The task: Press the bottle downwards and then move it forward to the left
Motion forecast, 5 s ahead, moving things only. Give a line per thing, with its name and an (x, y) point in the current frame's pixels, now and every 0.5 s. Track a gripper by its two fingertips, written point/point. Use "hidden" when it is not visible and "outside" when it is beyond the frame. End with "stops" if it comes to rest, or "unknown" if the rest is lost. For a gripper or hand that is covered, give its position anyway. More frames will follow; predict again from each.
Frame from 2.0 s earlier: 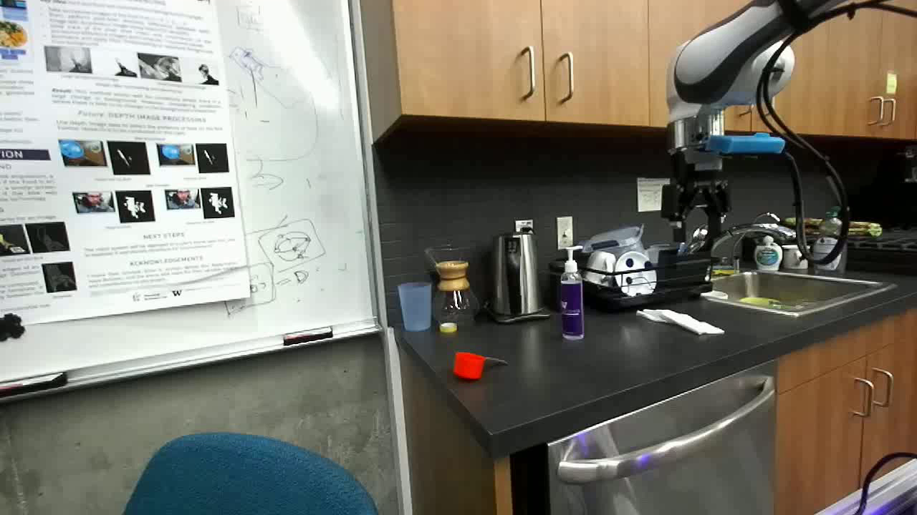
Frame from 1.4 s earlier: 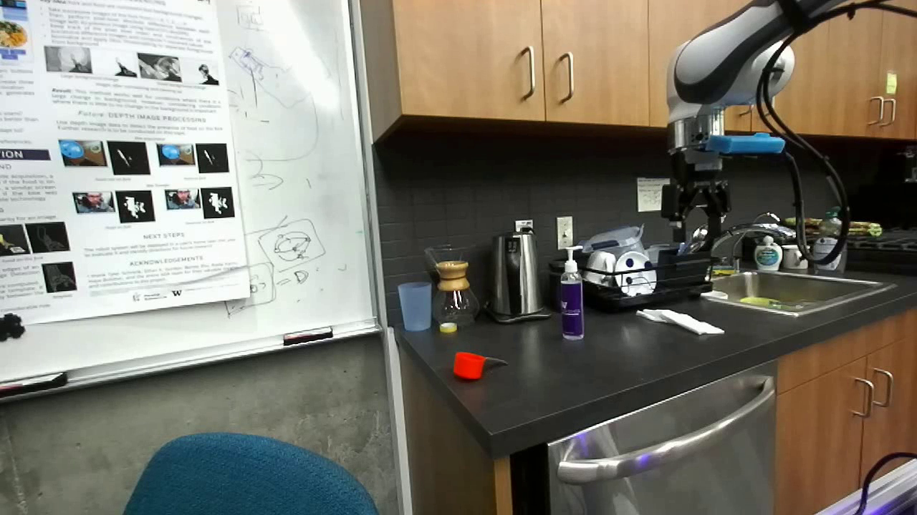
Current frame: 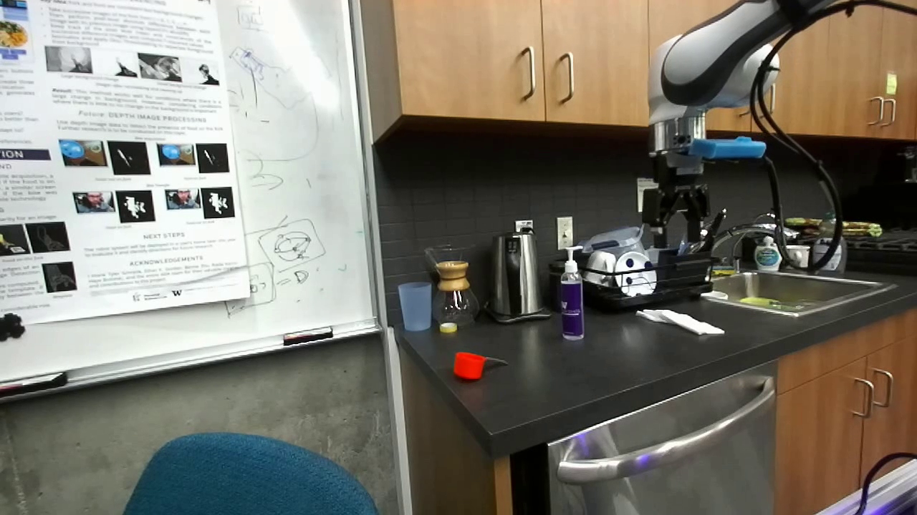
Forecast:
gripper: (691, 243)/(661, 249) (644, 242)/(612, 245) (611, 233)/(581, 236) (609, 233)/(579, 236) (598, 233)/(569, 237) (584, 233)/(556, 238) (570, 233)/(556, 236) (570, 232)/(570, 232) (572, 239)/(571, 239) stops

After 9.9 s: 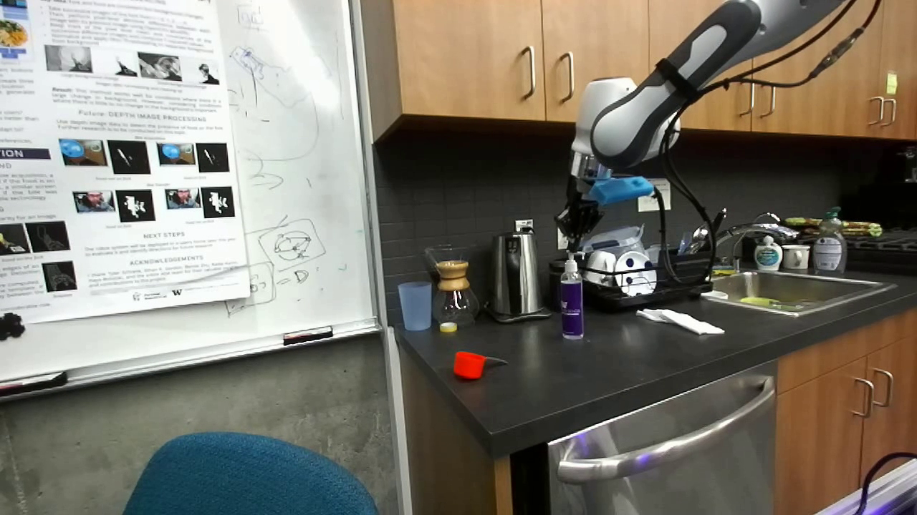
gripper: (572, 250)/(572, 250) (573, 251)/(573, 251) (573, 251)/(573, 251) (573, 251)/(573, 251) (573, 251)/(573, 251) (573, 251)/(573, 251) (574, 248)/(573, 248) (577, 243)/(577, 243) (579, 231)/(578, 231) (600, 220)/(592, 222) (623, 215)/(598, 221)

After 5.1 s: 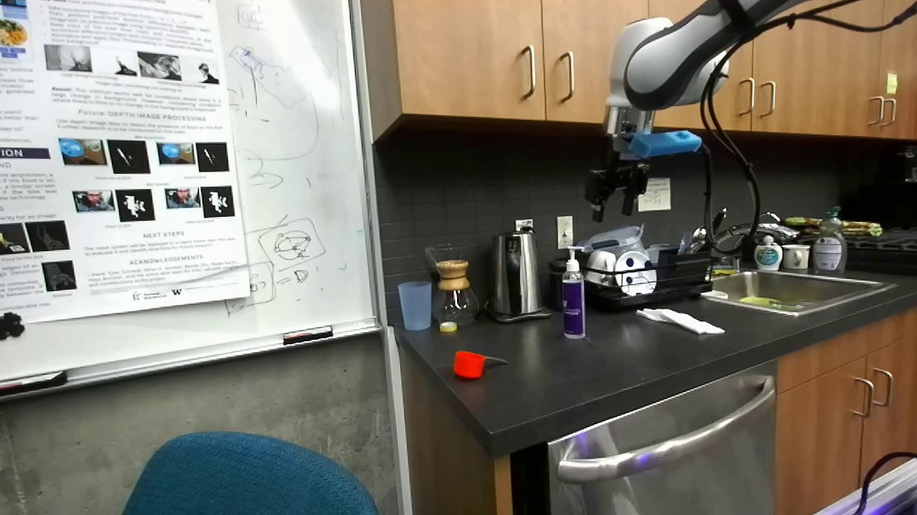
purple pump bottle: (575, 299) (575, 299) (575, 299) (575, 299) (575, 299) (574, 299) (574, 299) (571, 296) (566, 291) (560, 286) (548, 295)
gripper: (625, 216)/(599, 222) (628, 233)/(599, 240) (612, 251)/(584, 258) (594, 248)/(566, 255) (582, 252)/(558, 258) (572, 256)/(563, 258) (573, 256)/(568, 257) (574, 251)/(569, 252) (570, 237)/(566, 237) (563, 235)/(559, 236) (548, 245)/(544, 246)

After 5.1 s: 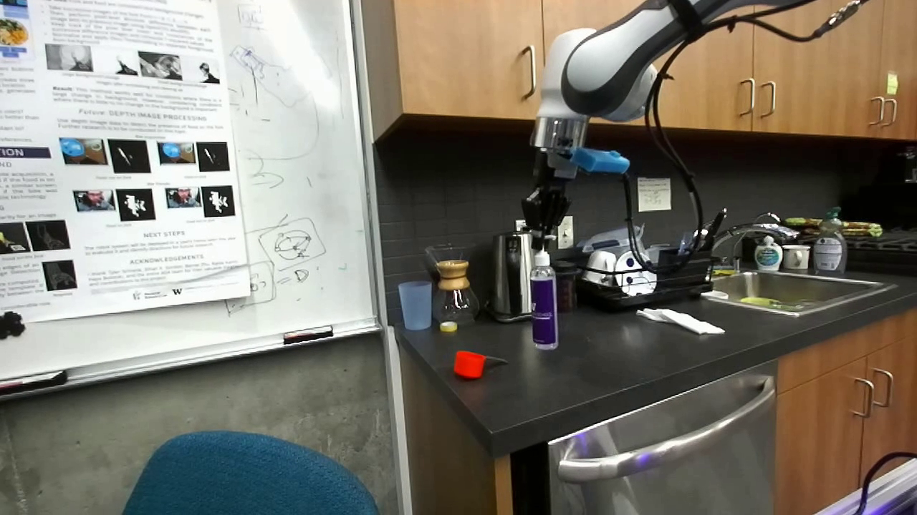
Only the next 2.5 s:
purple pump bottle: (545, 299) (531, 314) (529, 324) stops
gripper: (543, 248)/(539, 249) (529, 261)/(525, 263) (523, 271)/(519, 272) (526, 268)/(514, 273) (534, 252)/(509, 259) (564, 231)/(534, 237)

